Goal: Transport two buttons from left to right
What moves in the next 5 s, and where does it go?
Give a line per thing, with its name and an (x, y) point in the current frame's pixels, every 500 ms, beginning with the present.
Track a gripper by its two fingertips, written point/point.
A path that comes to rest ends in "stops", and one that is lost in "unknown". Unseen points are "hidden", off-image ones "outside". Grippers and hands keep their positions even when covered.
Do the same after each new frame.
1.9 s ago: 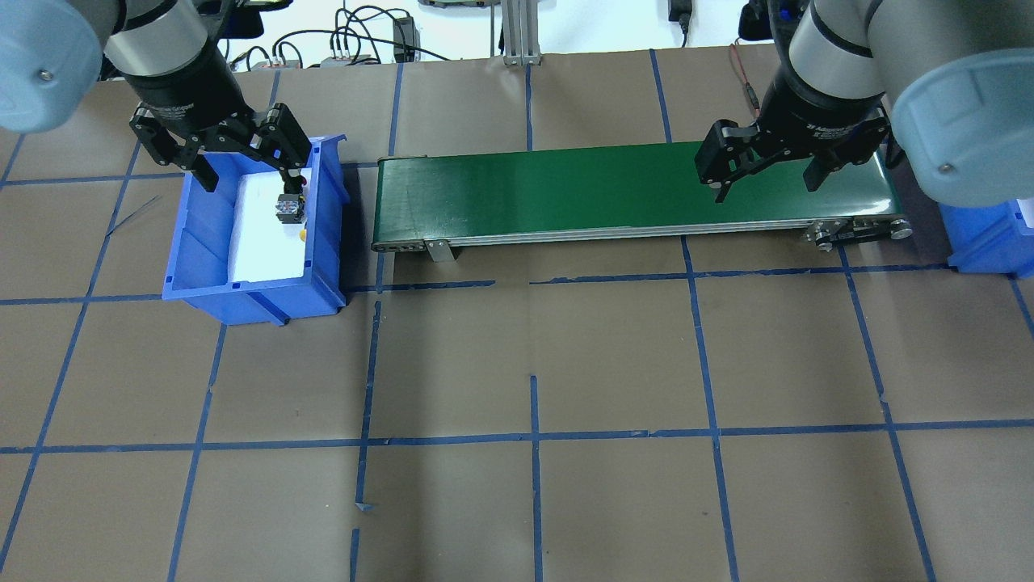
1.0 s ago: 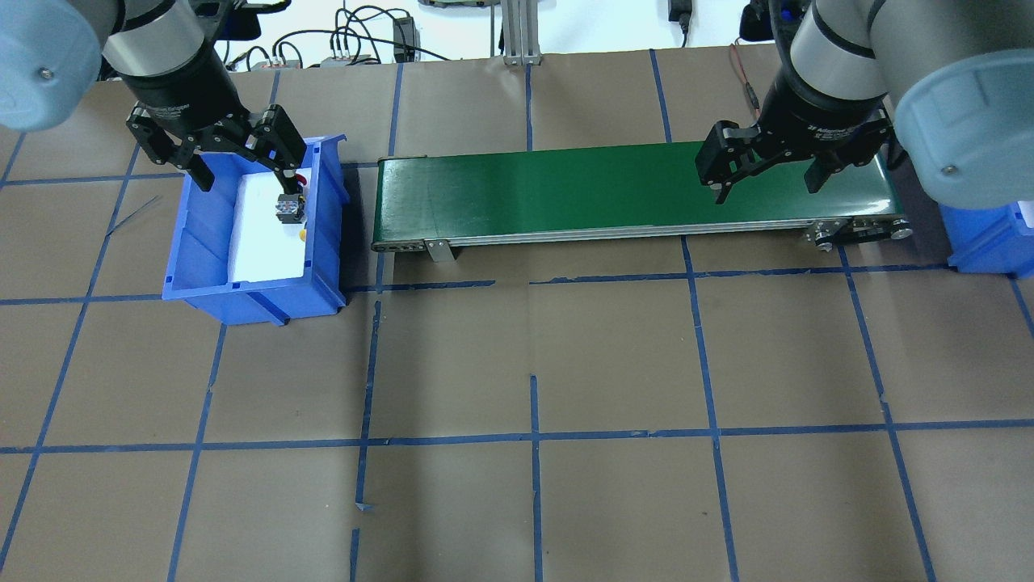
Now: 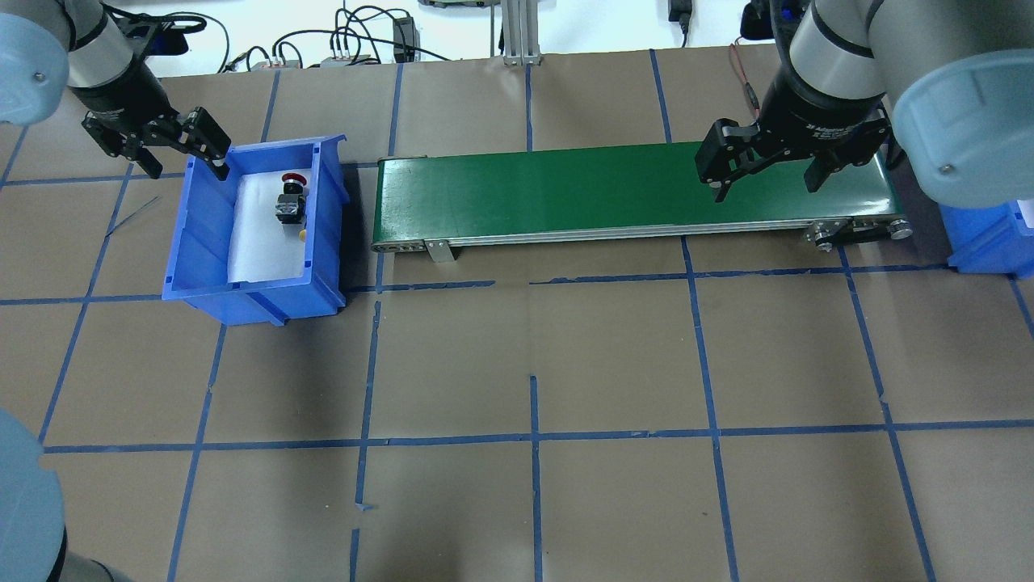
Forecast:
red push button: (291, 197) (291, 197) (291, 197) (291, 197) (291, 197) (290, 197) (281, 190) (271, 183) (246, 168) (265, 151) (334, 135)
robot's left gripper: (161, 175)/(223, 177) (203, 150)/(258, 152) (236, 164)/(274, 165) (250, 184)/(286, 184) (262, 197)/(297, 197) (267, 202)/(301, 201) (273, 203)/(297, 203) (267, 193)/(290, 192) (238, 174)/(264, 173) (251, 154)/(282, 153) (318, 141)/(349, 139)

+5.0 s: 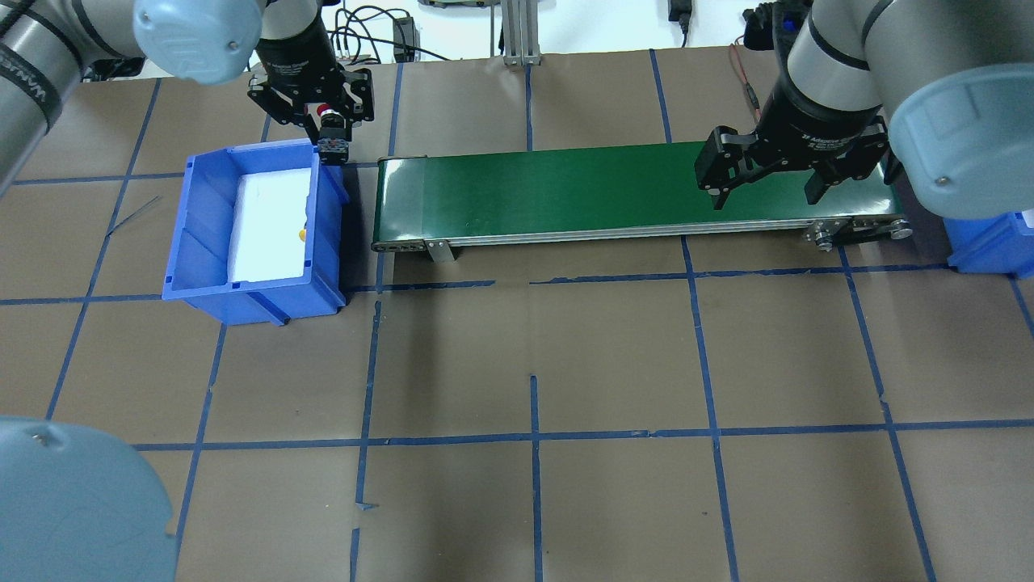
red push button: (331, 134) (384, 141) (427, 147) (444, 153) (451, 158) (457, 161) (462, 165) (471, 164) (480, 164) (488, 163) (496, 163)
robot's left gripper: (315, 141)/(346, 139) (381, 144)/(410, 142) (414, 150)/(441, 148) (431, 155)/(457, 152) (439, 163)/(465, 160) (430, 164)/(471, 158) (372, 134)/(429, 126) (269, 115)/(325, 114) (230, 118)/(282, 125) (224, 121)/(281, 116) (227, 120)/(285, 115)

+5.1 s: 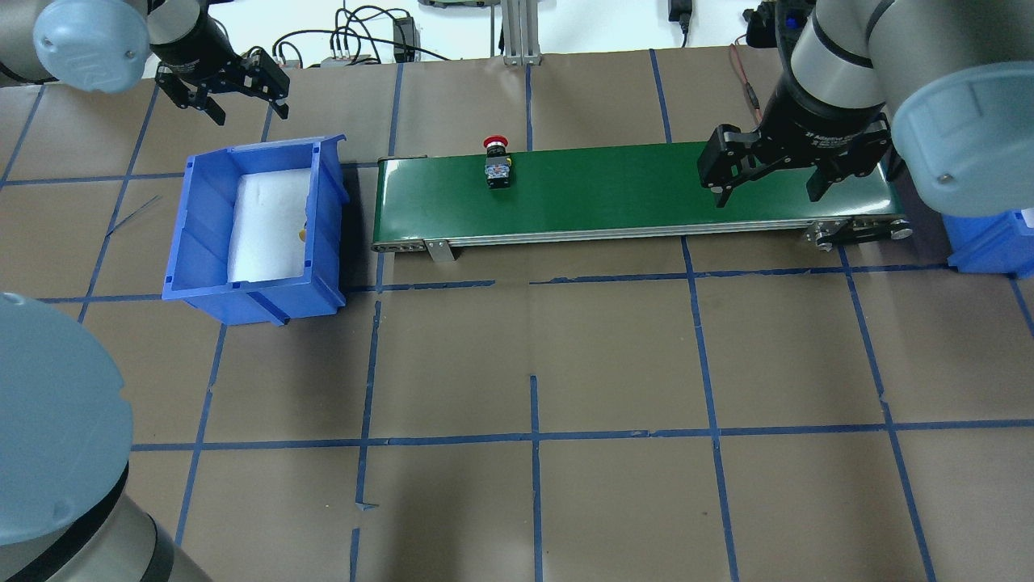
red push button: (498, 163) (504, 162) (516, 162) (525, 161) (534, 160) (542, 159) (550, 159) (558, 158) (565, 158) (579, 157) (589, 157)
robot's left gripper: (225, 120)/(283, 114) (216, 123)/(274, 103) (216, 124)/(273, 100) (223, 133)/(275, 99) (243, 171)/(282, 128) (257, 197)/(285, 150) (261, 203)/(282, 156) (272, 212)/(292, 167) (280, 221)/(297, 176) (286, 224)/(299, 179) (297, 223)/(308, 178)
robot's right gripper: (721, 200)/(807, 195) (717, 204)/(801, 199) (708, 189)/(788, 185) (708, 160)/(784, 156) (698, 156)/(772, 154) (668, 154)/(738, 151) (642, 147)/(709, 147) (632, 140)/(698, 142) (604, 137)/(666, 138) (591, 140)/(649, 140) (588, 147)/(645, 147)

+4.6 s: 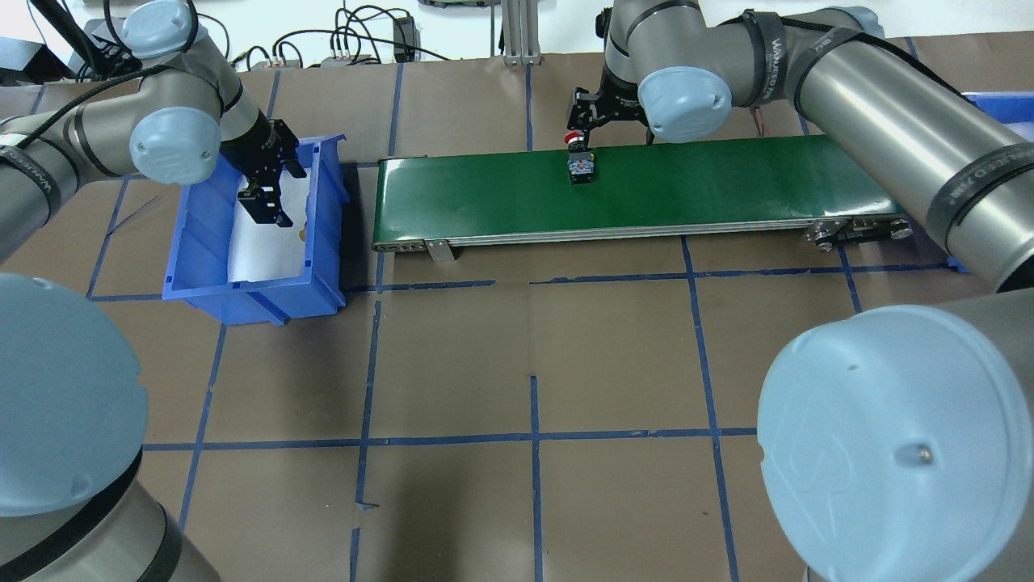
red push button: (580, 157) (590, 157) (599, 157) (609, 157) (617, 157) (638, 151) (654, 145) hidden hidden hidden hidden
yellow push button: (309, 223) (309, 223) (309, 223) (309, 223) (309, 222) (309, 218) (307, 211) (303, 203) (299, 195) (306, 181) (325, 159)
robot's left gripper: (286, 224)/(299, 179) (300, 223)/(310, 178) (308, 225)/(318, 181) (307, 226)/(318, 182) (307, 225)/(318, 181) (307, 224)/(318, 181) (314, 218)/(321, 192) (315, 214)/(321, 191) (304, 202)/(310, 179) (290, 183)/(296, 158) (280, 143)/(287, 115)
robot's right gripper: (590, 141)/(648, 141) (588, 147)/(645, 148) (587, 151)/(644, 152) (588, 156)/(643, 157) (604, 159)/(635, 158) (634, 149)/(658, 147) (765, 127)/(792, 122) (920, 135)/(947, 128) (1024, 149)/outside outside outside

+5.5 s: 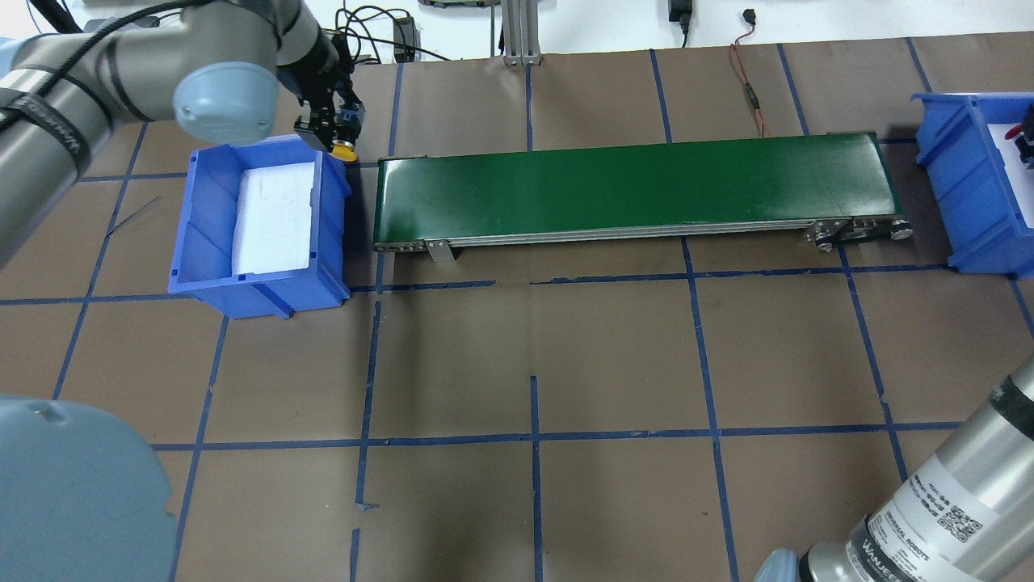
yellow push button: (346, 136) (404, 167) (431, 181) (445, 186) (455, 188) (464, 188) (474, 187) (483, 187) (493, 186) (500, 186) (508, 186)
robot's left gripper: (354, 136)/(362, 108) (415, 173)/(425, 148) (426, 180)/(437, 151) (419, 164)/(434, 121) (358, 142)/(385, 89) (257, 119)/(314, 79) (235, 134)/(297, 99) (224, 130)/(296, 109) (241, 136)/(317, 139) (243, 152)/(315, 167) (231, 175)/(303, 185)
robot's right gripper: (1024, 149)/outside (998, 151)/(1022, 147) (1000, 154)/(1024, 150) (999, 156)/(1029, 152) (999, 155)/outside (1030, 132)/outside outside (942, 33)/(1005, 11) (842, 14)/outside (769, 28)/outside (718, 99)/(781, 66)

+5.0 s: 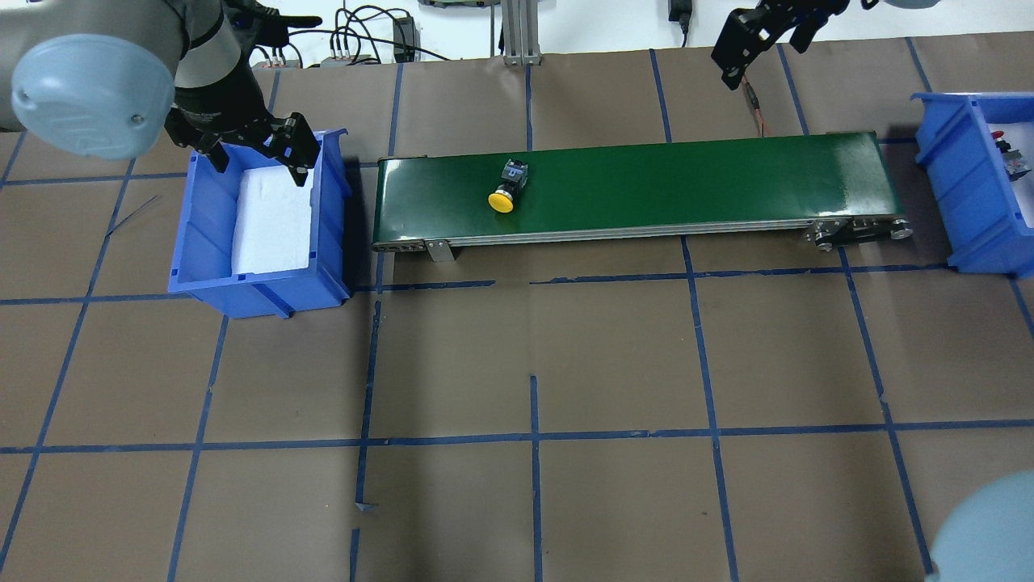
yellow push button: (507, 186) (520, 184) (527, 184) (538, 184) (546, 184) (556, 183) (567, 183) (576, 182) (585, 181) (594, 181) (603, 181)
robot's left gripper: (230, 173)/(302, 184) (230, 203)/(303, 207) (224, 204)/(298, 208) (226, 206)/(300, 210) (229, 206)/(302, 210) stops
robot's right gripper: (720, 96)/(784, 63) (698, 119)/(773, 103) (694, 141)/(767, 128) (689, 150)/(759, 141) (689, 144)/(756, 140) (673, 124)/(739, 121) (631, 132)/(693, 133) (593, 136)/(652, 138) (586, 137)/(643, 144) (585, 144)/(641, 151) (589, 148)/(641, 154)

